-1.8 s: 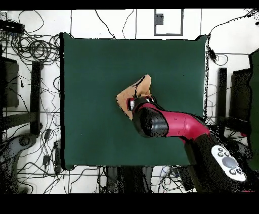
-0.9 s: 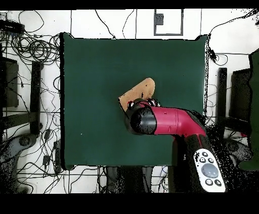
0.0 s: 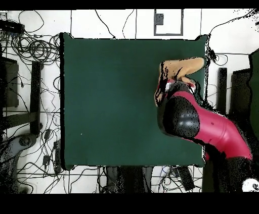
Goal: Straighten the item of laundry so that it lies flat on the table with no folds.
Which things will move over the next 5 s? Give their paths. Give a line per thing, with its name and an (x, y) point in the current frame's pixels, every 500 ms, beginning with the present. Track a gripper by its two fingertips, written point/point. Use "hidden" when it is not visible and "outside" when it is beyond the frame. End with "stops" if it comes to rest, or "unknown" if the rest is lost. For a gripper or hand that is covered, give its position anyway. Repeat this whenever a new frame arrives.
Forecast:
tan cloth: (177, 80) (167, 77) (157, 73) (152, 73) (150, 77) (153, 92) (160, 109) (167, 117) (168, 119) stops
robot gripper: (174, 83)/(177, 83) (162, 80)/(166, 81) (153, 79)/(157, 79) (156, 81)/(159, 82) (158, 90)/(161, 91) (150, 106)/(152, 106) (147, 116)/(149, 116) (149, 118)/(152, 118) (149, 118)/(152, 118) (147, 117)/(155, 119) (148, 115)/(157, 118)

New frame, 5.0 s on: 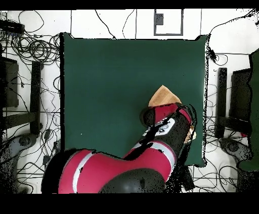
robot gripper: (148, 115)/(157, 118) (163, 112)/(173, 114) (171, 104)/(181, 106) (173, 98)/(183, 100) (168, 94)/(178, 96) (165, 94)/(176, 96) (162, 95)/(172, 97) (158, 98)/(167, 99) (155, 98)/(164, 99) (155, 97)/(163, 97) (157, 95)/(166, 96)

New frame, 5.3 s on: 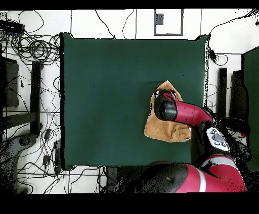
tan cloth: (168, 116) (168, 115) (168, 114) (168, 114) (168, 112) (168, 100) (165, 88) (166, 91) (171, 83) (172, 75) (176, 69)
robot gripper: (160, 94)/(169, 94) (163, 92)/(167, 92) (164, 91)/(166, 91) (164, 91)/(166, 92) (165, 89)/(168, 89) (166, 78)/(169, 79) (168, 78)/(171, 79) (176, 82)/(179, 83) (179, 75)/(183, 77) (180, 68)/(183, 69) (183, 60)/(186, 61)

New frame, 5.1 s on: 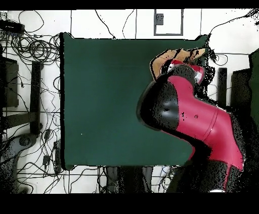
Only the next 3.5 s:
tan cloth: (176, 69) (179, 64) (183, 59) (183, 58) (173, 61) (167, 70) (158, 82) (153, 86)
robot gripper: (183, 59)/(187, 61) (188, 53)/(191, 55) (193, 48)/(197, 50) (194, 48)/(197, 49) (181, 51)/(184, 52) (173, 60)/(176, 61) (168, 75)/(171, 76) (161, 87)/(164, 88)

